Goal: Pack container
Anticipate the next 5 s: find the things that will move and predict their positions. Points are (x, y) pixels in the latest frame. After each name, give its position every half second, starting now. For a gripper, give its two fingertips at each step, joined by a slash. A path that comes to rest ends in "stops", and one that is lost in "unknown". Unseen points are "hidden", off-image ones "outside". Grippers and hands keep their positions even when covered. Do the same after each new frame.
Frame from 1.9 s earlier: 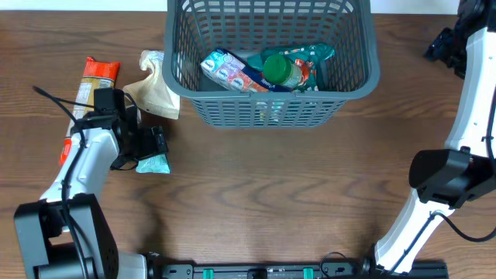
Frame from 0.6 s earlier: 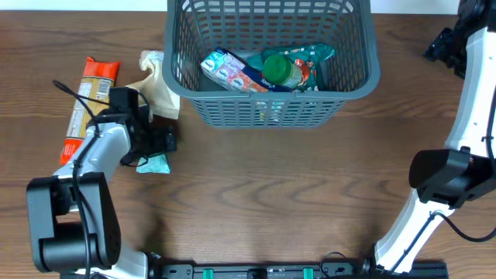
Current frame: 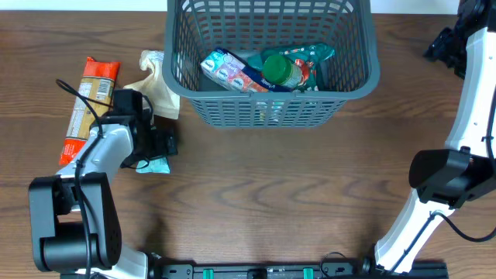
small teal packet: (152, 150) (152, 150) (148, 147) (131, 99) (152, 62) (204, 52) (257, 43) (220, 83) (220, 87) stops
green-lidded jar: (283, 71) (283, 71) (283, 71) (283, 71) (283, 71) (283, 71) (284, 71) (270, 67) stops
left gripper: (174, 145)/(135, 147) (161, 146)/(143, 147) (156, 144)/(146, 145) (135, 103)/(126, 105) (154, 70)/(144, 70) (206, 61)/(196, 56) (259, 51)/(248, 42) (255, 58)/(232, 28) (197, 40)/(171, 20) (114, 50)/(68, 39) (124, 45)/(81, 43)

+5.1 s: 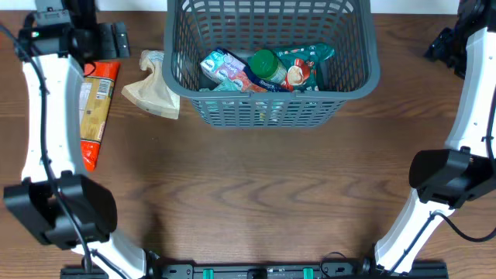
beige pouch: (154, 88) (155, 88) (157, 88) (158, 87) (148, 80) (104, 45) (162, 26) (233, 26) (248, 39) (236, 57) (237, 61)
left gripper: (126, 43)/(84, 43) (146, 61)/(109, 58) (156, 69)/(128, 66) (164, 76)/(146, 73) (149, 69)/(140, 66) (98, 42)/(89, 38) (148, 25)/(140, 18) (223, 24)/(216, 15) (253, 39)/(240, 24) (259, 62)/(234, 37) (231, 47)/(205, 20)

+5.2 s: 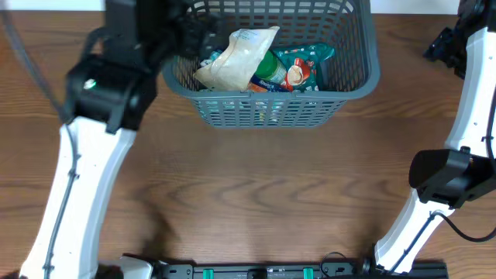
orange spaghetti pack: hidden (90, 112) (90, 112) (90, 112) (90, 112) (90, 112) (94, 111) (97, 106) (104, 82) (114, 49) (124, 16)
left gripper: (211, 39)/(186, 12) (109, 76)/(66, 66) (91, 88)/(57, 76) (83, 95)/(54, 82) (99, 107)/(68, 96) (107, 109)/(74, 99) (112, 104)/(80, 97) (105, 99)/(88, 94) (110, 81)/(97, 74) (120, 55)/(107, 45) (130, 29)/(118, 16)

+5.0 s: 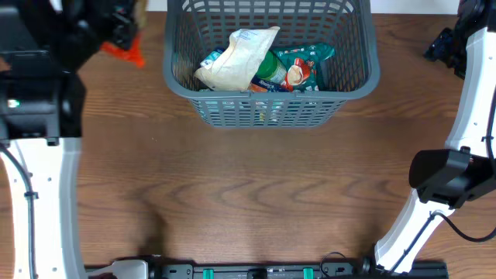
orange spaghetti pack: (124, 16) (210, 18) (256, 42) (255, 62) (258, 70) (257, 81) stops
left gripper: (130, 29)/(118, 16) (210, 33)/(199, 18) (241, 60)/(233, 43) (241, 80)/(235, 60) (251, 82)/(242, 61) (246, 75)/(223, 43) (183, 33)/(159, 4) (95, 40)/(62, 8) (98, 40)/(64, 8) (98, 40)/(64, 8) (86, 35)/(51, 10)

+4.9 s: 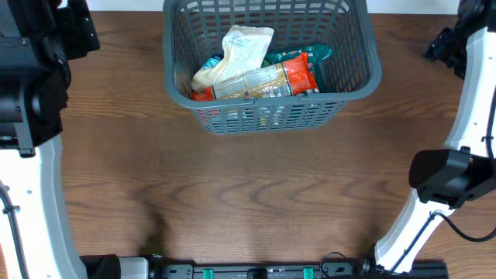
left gripper: (95, 40)/(62, 8) (51, 12)/(8, 17) (27, 87)/(3, 136) (67, 111)/(40, 151) (101, 135)/(72, 167) (112, 147)/(85, 175) (121, 149)/(97, 174) (124, 150)/(100, 173) (130, 151)/(105, 173) (134, 153)/(102, 171) (139, 155)/(99, 170)

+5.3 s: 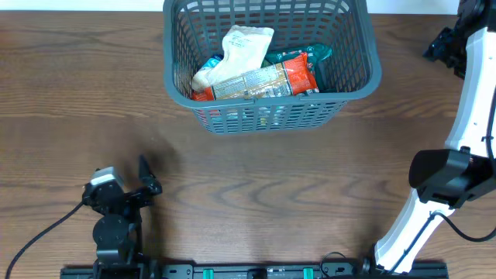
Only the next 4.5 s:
right gripper: (426, 56)/(459, 74) (426, 56)/(459, 74) (426, 56)/(459, 74) (426, 56)/(459, 74) (426, 56)/(459, 74) (426, 56)/(459, 74) (419, 43)/(454, 63) (416, 26)/(456, 46) (437, 35)/(489, 45) (429, 71)/(493, 71)

